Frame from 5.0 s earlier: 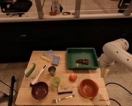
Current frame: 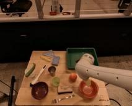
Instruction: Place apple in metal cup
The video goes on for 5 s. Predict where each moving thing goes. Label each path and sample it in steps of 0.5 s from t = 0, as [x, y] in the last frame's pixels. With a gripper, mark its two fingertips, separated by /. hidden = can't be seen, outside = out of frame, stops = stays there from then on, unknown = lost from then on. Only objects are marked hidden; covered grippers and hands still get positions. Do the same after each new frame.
robot's right gripper: [88, 86]/[78, 74] [88, 86]/[77, 75] [88, 85]/[76, 75] [88, 85]/[76, 75] [86, 84]/[73, 75] [83, 82]/[71, 74] [79, 80]/[67, 73] [78, 80]/[65, 73] [77, 80]/[65, 73] [78, 81]/[66, 74] [76, 80]/[69, 76]

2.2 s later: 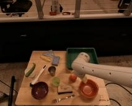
red apple: [73, 77] [73, 77] [73, 77] [73, 77] [72, 77] [72, 77] [71, 77] [69, 76] [67, 75] [65, 74] [63, 73]
robot's right gripper: [85, 83]/[72, 74] [82, 81]/[69, 73] [78, 80]/[66, 73] [77, 80]/[65, 73] [77, 81]/[66, 74] [77, 81]/[67, 75] [75, 80]/[71, 77] [73, 77]/[72, 77] [72, 76]/[71, 76] [69, 75]/[68, 74] [66, 74]/[65, 73]

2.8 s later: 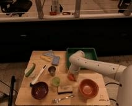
red apple: [72, 77] [70, 76] [68, 75] [66, 74] [64, 73] [62, 72] [60, 71] [58, 71] [56, 70] stops
robot's right gripper: [76, 80]/[69, 76] [73, 78]/[72, 78] [72, 77]/[71, 76] [71, 75]/[70, 75] [67, 74]/[66, 74] [63, 73]/[63, 73] [59, 72]/[58, 72] [56, 71]/[56, 71] [55, 71]/[54, 71] stops

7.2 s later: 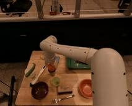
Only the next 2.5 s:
robot's right gripper: [53, 70]/[47, 68] [57, 70]/[43, 67] stops

